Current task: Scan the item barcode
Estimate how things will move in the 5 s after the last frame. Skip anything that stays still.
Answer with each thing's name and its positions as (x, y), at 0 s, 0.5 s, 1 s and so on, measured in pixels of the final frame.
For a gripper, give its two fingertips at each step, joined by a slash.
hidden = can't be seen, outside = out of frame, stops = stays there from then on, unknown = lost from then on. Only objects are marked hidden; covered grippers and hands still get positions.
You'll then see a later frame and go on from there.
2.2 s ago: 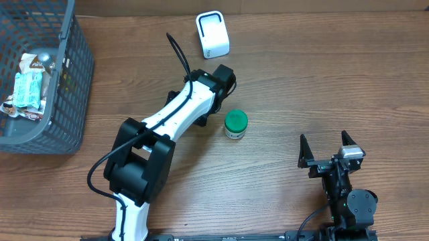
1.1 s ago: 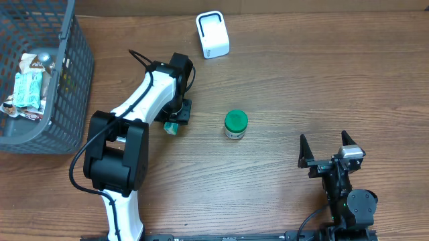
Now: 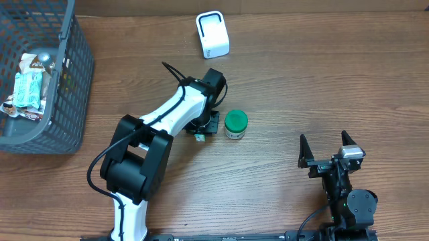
robot's left gripper: (197, 132)/(205, 133) (201, 134)/(212, 135) (198, 129)/(214, 129) (196, 91)/(212, 90) outside outside/(32, 1) (2, 55)/(33, 40) (29, 67)/(56, 55) (45, 72)/(63, 64) (46, 73)/(65, 64) (51, 74)/(63, 68)

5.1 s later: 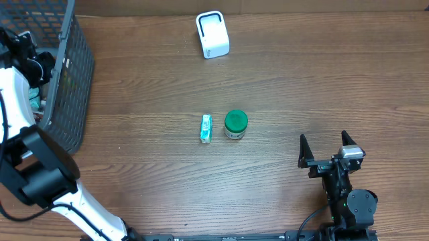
yellow bottle with silver cap: (54, 70) (36, 41) (84, 54) (156, 85) (198, 92) (208, 91) stops
robot's left gripper: (49, 73)/(61, 67) outside (71, 58)/(88, 55) (158, 83)/(170, 83) (190, 81)/(202, 81) (201, 81)/(212, 82) (196, 85)/(217, 86) (195, 73)/(227, 76) (145, 64)/(181, 60) (117, 76)/(152, 68) (117, 76)/(152, 68)

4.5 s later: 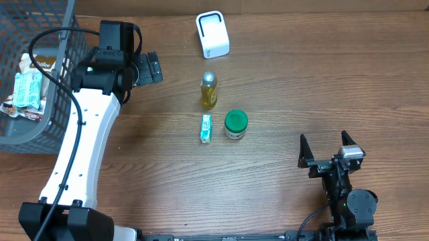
robot's left gripper: (117, 76)/(152, 68) (117, 76)/(152, 68) (117, 76)/(152, 68) (117, 76)/(152, 68) (117, 76)/(152, 68) (117, 76)/(152, 68) (117, 76)/(152, 68) (117, 76)/(152, 68) (117, 76)/(152, 68) (117, 76)/(152, 68) (125, 68)/(153, 62)

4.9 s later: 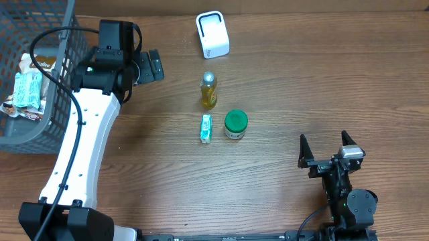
robot's left gripper: (120, 73)/(155, 65) (69, 6)/outside outside outside/(17, 53) (9, 86)/(47, 84) (18, 97)/(53, 94) (21, 97)/(54, 93) (21, 90)/(55, 87) (16, 88)/(52, 86) (21, 93)/(56, 92) (30, 91)/(40, 91)

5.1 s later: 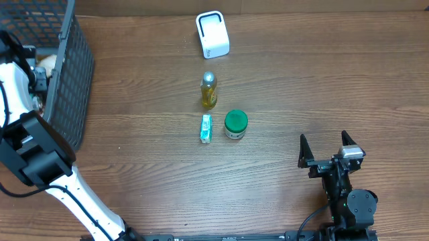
brown and white snack bag: (37, 84) (38, 72) (50, 84) (50, 84) (50, 85) (51, 86) (51, 87) (51, 87) (51, 87) (51, 87) (47, 75)
teal soft packet: (26, 90) (16, 77) (27, 87) (27, 87) (27, 88) (28, 90) (28, 92) hidden hidden (32, 90) (31, 91)
robot's left gripper: (28, 86)/(37, 85) outside outside outside/(31, 62) (29, 91)/(50, 86) (34, 92)/(34, 92) outside/(7, 62) (31, 98)/(61, 85) (42, 109)/(69, 94) (47, 114)/(73, 98) (62, 109)/(73, 100)

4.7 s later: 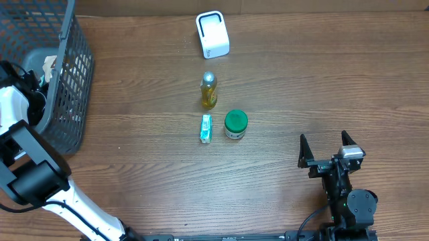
brown and white snack bag: (51, 87) (44, 67) (37, 47) (30, 91) (32, 109) (34, 110) (35, 110) (35, 110) (37, 113) (39, 115) (39, 116)
robot's left gripper: (49, 114)/(73, 98) (58, 99)/(64, 94) (8, 54)/(17, 49) outside/(7, 35) outside/(11, 42) (29, 98)/(48, 73) (33, 105)/(48, 77) (43, 108)/(55, 81) (49, 117)/(59, 97) (46, 126)/(59, 106) (45, 128)/(59, 108)

